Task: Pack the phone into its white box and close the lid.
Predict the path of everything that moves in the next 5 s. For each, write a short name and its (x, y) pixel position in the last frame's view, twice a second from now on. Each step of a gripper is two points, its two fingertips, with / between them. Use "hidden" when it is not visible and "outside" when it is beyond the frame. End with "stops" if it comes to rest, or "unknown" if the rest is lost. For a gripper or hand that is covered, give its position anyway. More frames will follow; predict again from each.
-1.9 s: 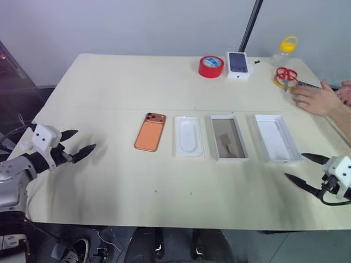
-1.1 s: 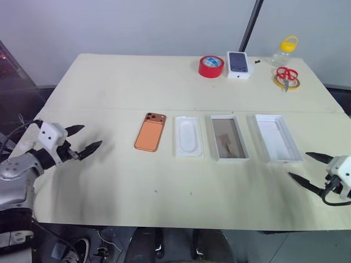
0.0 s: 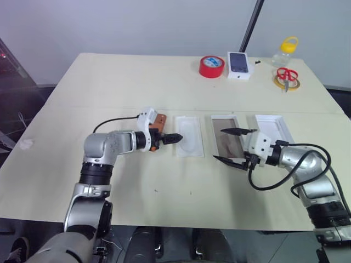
white moulded insert tray: (189, 136) (191, 136) (196, 136) (195, 128) (198, 119) (201, 124) (203, 138) stops
white box base with brown interior: (229, 138) (229, 138) (229, 138) (227, 138) (216, 139) (205, 140) stops
left gripper: (183, 137)/(180, 139) (186, 138)/(183, 139) (188, 141)/(186, 142) (186, 133)/(185, 134) (189, 125)/(187, 126) (191, 130)/(190, 131) (194, 142)/(192, 144) (200, 130)/(196, 134) (163, 134)/(155, 131) (138, 130)/(134, 133) (138, 129)/(135, 131)
right gripper: (213, 156)/(220, 130) (212, 155)/(220, 129) (214, 158)/(223, 133) (225, 166)/(227, 149) (212, 164)/(214, 158) (209, 172)/(211, 151) (234, 159)/(241, 140) (221, 145)/(230, 128) (196, 141)/(197, 140) (190, 135)/(191, 134) (163, 135)/(164, 133)

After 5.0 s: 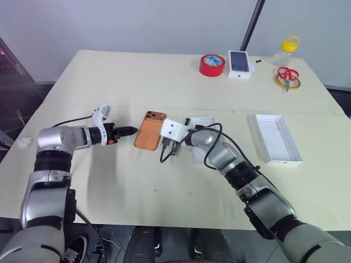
orange phone: (150, 132) (152, 132) (152, 130) (149, 128) (145, 127) (150, 128) (157, 129) (161, 126) (167, 121) (172, 126) (177, 133)
white moulded insert tray: (205, 140) (205, 140) (205, 140) (202, 140) (200, 140) (203, 140) (204, 140) (197, 139) (185, 138) stops
white box base with brown interior: (205, 141) (205, 141) (205, 141) (203, 141) (200, 141) (203, 141) (205, 141) (198, 140) (185, 139) stops
left gripper: (138, 129)/(135, 131) (148, 130)/(140, 133) (160, 134)/(155, 136) (156, 134)/(151, 136) (151, 134)/(148, 135) (156, 135)/(153, 136) (163, 137)/(160, 138) (168, 134)/(165, 136) (174, 129)/(171, 131) (181, 132)/(176, 135) (189, 136)/(182, 139)
right gripper: (163, 135)/(164, 133) (162, 135)/(163, 134) (162, 135)/(163, 134) (161, 134)/(162, 133) (160, 133)/(161, 131) (175, 145)/(176, 140) (200, 166)/(200, 155) (195, 167)/(195, 155) (181, 163)/(182, 151) (185, 161)/(189, 141) (195, 156)/(200, 136)

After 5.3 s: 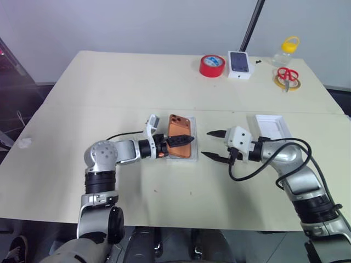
orange phone: (179, 136) (180, 137) (181, 137) (182, 138) (182, 138) (193, 140) (211, 143) (222, 146) stops
white moulded insert tray: (183, 138) (183, 138) (183, 138) (183, 138) (183, 138) (194, 140) (212, 144) (222, 146) stops
white box base with brown interior: (183, 139) (183, 139) (183, 139) (183, 139) (183, 139) (194, 141) (212, 144) (222, 147) stops
left gripper: (194, 138)/(186, 141) (193, 142)/(185, 144) (190, 142)/(182, 143) (177, 132)/(172, 134) (166, 133)/(163, 133) (175, 141)/(173, 140) (194, 145)/(193, 144) (206, 147)/(205, 146) (201, 142)/(195, 139) (183, 142)/(173, 129) (170, 153)/(164, 130)
right gripper: (201, 152)/(206, 133) (200, 152)/(205, 133) (198, 150)/(204, 132) (199, 146)/(204, 132) (202, 142)/(204, 136) (214, 144)/(214, 142) (231, 150)/(231, 148) (240, 156)/(241, 154) (244, 152)/(248, 146) (253, 145)/(260, 137) (253, 150)/(258, 150)

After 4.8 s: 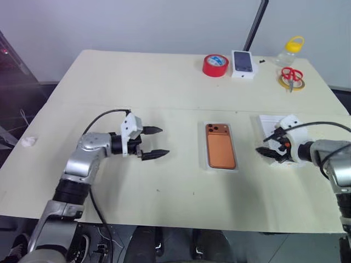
white box lid with orange phone picture: (278, 139) (281, 139) (278, 136) (259, 117) (184, 108) (191, 133) (205, 134) (210, 140) (210, 141) (215, 142) (224, 144)
left gripper: (169, 151)/(163, 130) (170, 156)/(166, 130) (173, 159)/(167, 133) (167, 136)/(167, 135) (172, 127)/(172, 125) (181, 129)/(180, 127) (201, 135)/(200, 134) (221, 143)/(220, 141) (190, 132)/(189, 130) (198, 138)/(197, 136) (206, 141)/(205, 140)
right gripper: (256, 149)/(260, 150) (250, 151)/(254, 150) (261, 144)/(261, 139) (244, 124)/(246, 125) (179, 121)/(182, 124) (188, 138)/(191, 142) (208, 131)/(212, 136) (240, 125)/(243, 131) (234, 131)/(235, 132) (233, 131)/(234, 132) (237, 135)/(239, 135)

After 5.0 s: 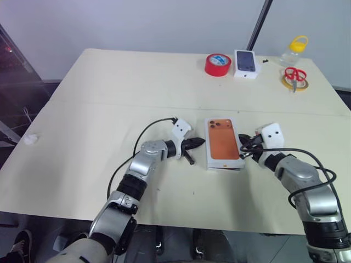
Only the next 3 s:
left gripper: (206, 141)/(205, 140) (206, 145)/(205, 143) (207, 146)/(206, 145) (207, 136)/(205, 134) (225, 142)/(224, 140) (197, 137)/(184, 122) (142, 141)/(129, 128)
right gripper: (237, 135)/(239, 135) (240, 141)/(241, 141) (240, 148)/(241, 147) (242, 146)/(243, 145) (224, 164)/(225, 163) (227, 141)/(237, 131) (240, 157)/(254, 139)

